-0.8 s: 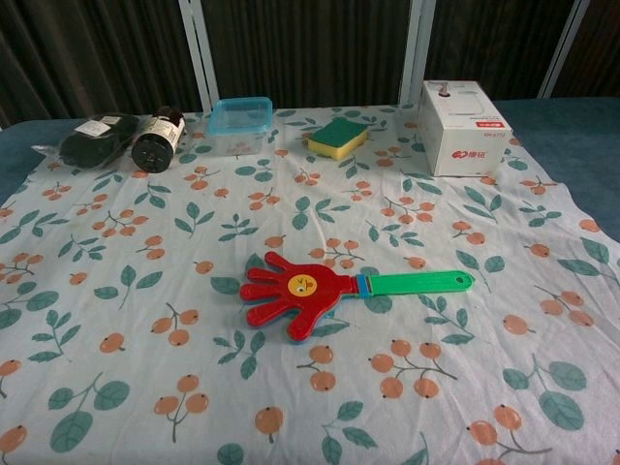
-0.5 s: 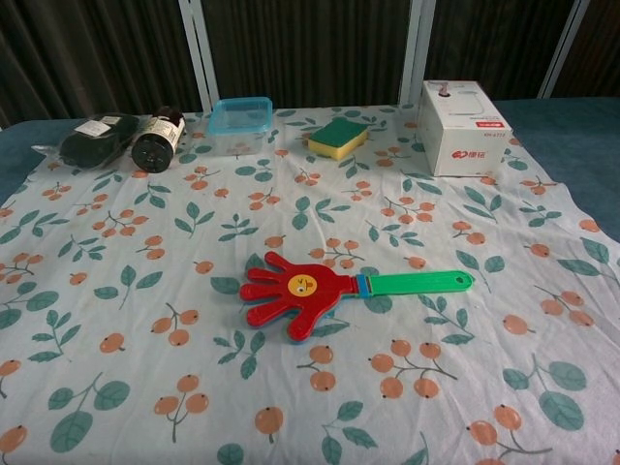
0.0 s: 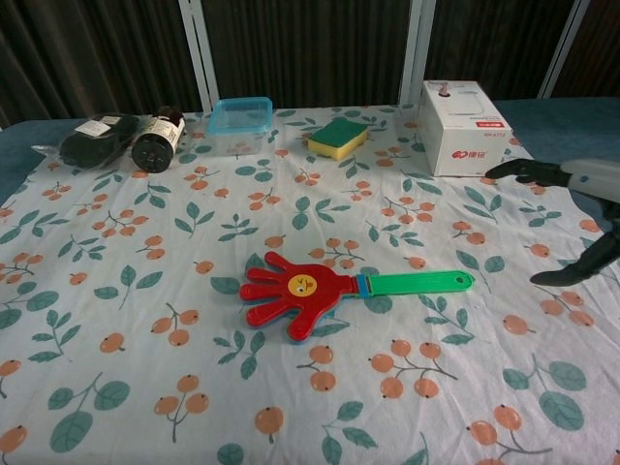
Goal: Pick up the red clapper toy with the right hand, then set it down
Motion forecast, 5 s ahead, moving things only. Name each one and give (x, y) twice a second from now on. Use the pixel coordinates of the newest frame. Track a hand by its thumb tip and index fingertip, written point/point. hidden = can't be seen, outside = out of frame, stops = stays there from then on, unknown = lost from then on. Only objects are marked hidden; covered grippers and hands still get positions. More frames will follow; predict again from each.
red hand-shaped clapper toy: (337, 290) (337, 290) (337, 290) (337, 292) (339, 294) (325, 280) (313, 231) (350, 112) (328, 201) (323, 180) (354, 98)
right robot hand: (531, 280)/(486, 174) (408, 285)/(382, 239) (383, 303)/(367, 273) (378, 304)/(368, 278) (378, 307)/(370, 283) (368, 284)/(361, 260) (358, 244)/(352, 222) (364, 174)/(369, 145) (364, 234)/(360, 208) (368, 209)/(362, 181) (388, 146)/(375, 142)

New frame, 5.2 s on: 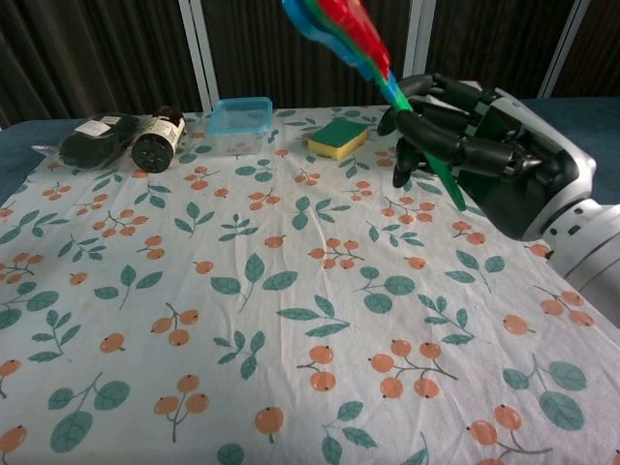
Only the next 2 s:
red hand-shaped clapper toy: (374, 60) (294, 327) (305, 246) (325, 262) (338, 275)
right robot hand: (399, 118)/(381, 131) (341, 326)/(330, 303) (355, 253)/(345, 229) (378, 264)/(360, 215) (399, 273)/(369, 183)

